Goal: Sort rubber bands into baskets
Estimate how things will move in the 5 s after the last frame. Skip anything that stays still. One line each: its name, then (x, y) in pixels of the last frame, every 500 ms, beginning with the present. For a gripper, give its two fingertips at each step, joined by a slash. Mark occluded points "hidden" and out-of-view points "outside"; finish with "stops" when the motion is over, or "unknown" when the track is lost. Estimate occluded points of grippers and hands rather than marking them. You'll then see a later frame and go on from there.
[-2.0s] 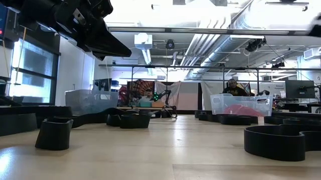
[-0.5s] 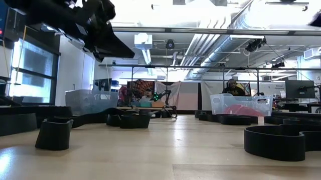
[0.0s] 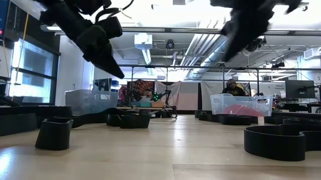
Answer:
black rubber band: (225, 119) (225, 119) (225, 119) (225, 119) (223, 119) (222, 119) (222, 119) (222, 119) (224, 115) (283, 63) (313, 64)
robot's left gripper: (124, 77)/(124, 77) (122, 76)/(122, 76) (134, 58)/(134, 58) (130, 58)/(130, 58) (130, 59)/(130, 59) (133, 77)/(133, 77) (136, 77)/(136, 77) stops
robot's right gripper: (226, 61)/(226, 61) (194, 80)/(194, 80) (206, 97)/(209, 97) (205, 122)/(214, 118) (206, 106)/(206, 106) (222, 54)/(222, 54) (205, 99)/(213, 99) (206, 119)/(211, 117) (212, 109)/(213, 109) (272, 58)/(272, 58) outside

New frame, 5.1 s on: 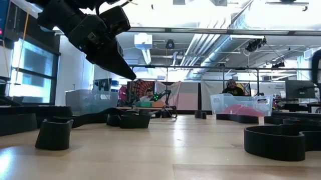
white plastic basket: hidden hidden hidden hidden (318, 94) (318, 94) (317, 98) (311, 101) (306, 102) stops
short black rubber band: (302, 123) (302, 123) (302, 123) (302, 123) (302, 123) (302, 123) (302, 123) (295, 123) (287, 123) (284, 123) (284, 123)
robot's right gripper: outside outside outside outside outside outside outside (314, 79)/(314, 79) (297, 68)/(297, 68) outside outside

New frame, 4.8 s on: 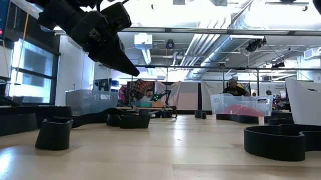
small black rubber band: (200, 115) (200, 115) (200, 115) (200, 115) (200, 115) (200, 115) (200, 115) (201, 114) (224, 76) (306, 42) hidden
robot's left gripper: (138, 74)/(138, 74) (137, 74)/(137, 74) (136, 75)/(136, 75) (135, 76)/(135, 76) (142, 65)/(142, 65) (141, 69)/(141, 69) (141, 69)/(141, 69) (140, 69)/(140, 69) (140, 70)/(140, 70) (139, 71)/(139, 71) (139, 73)/(139, 73)
robot's right gripper: outside outside outside outside (250, 75)/(250, 75) (200, 88)/(206, 89) (198, 108)/(206, 109) (200, 116)/(202, 116) (216, 76)/(216, 76) outside outside

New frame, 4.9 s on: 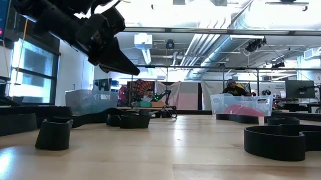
robot's right gripper: outside outside (302, 52)/(302, 53) (243, 92)/(247, 92) (230, 108)/(239, 109) (226, 122)/(236, 121) (233, 110)/(234, 110) (247, 53)/(247, 53) (231, 105)/(234, 104) (232, 112)/(236, 111) (229, 113)/(232, 112)

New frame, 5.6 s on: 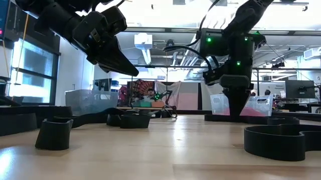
long black rubber band: (100, 118) (100, 118) (100, 118) (100, 118) (100, 118) (100, 118) (101, 115) (103, 101) (120, 82) (129, 71) (136, 64)
robot's left gripper: (138, 74)/(138, 74) (137, 75)/(137, 75) (137, 75)/(137, 75) (135, 78)/(135, 77) (119, 95)/(118, 95) (105, 113)/(103, 114) (102, 122)/(101, 122) (115, 91)/(115, 91) (133, 64)/(133, 64) (138, 52)/(138, 52) (139, 50)/(139, 50)
robot's right gripper: (234, 122)/(234, 122) (249, 73)/(249, 73) outside outside outside outside outside (257, 10)/(254, 21) (176, 35)/(182, 41) (146, 41)/(154, 49) (144, 42)/(145, 43)

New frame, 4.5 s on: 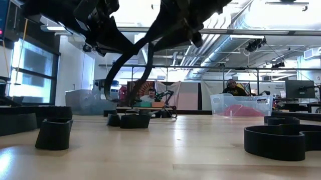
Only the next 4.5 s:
long black rubber band: (129, 71) (136, 64) (193, 51) (285, 43) (312, 62) hidden hidden hidden hidden hidden
robot's left gripper: (138, 52)/(138, 52) (139, 50)/(139, 50) (137, 50)/(138, 46) (137, 51)/(137, 46) (134, 56)/(134, 52) (133, 58)/(133, 54) (123, 66)/(120, 62) (72, 82)/(60, 78) (69, 107)/(61, 110) (59, 113)/(59, 113)
robot's right gripper: (146, 41)/(154, 49) (144, 42)/(145, 43) (175, 22)/(175, 22) (295, 1)/(295, 1) outside outside outside outside outside outside

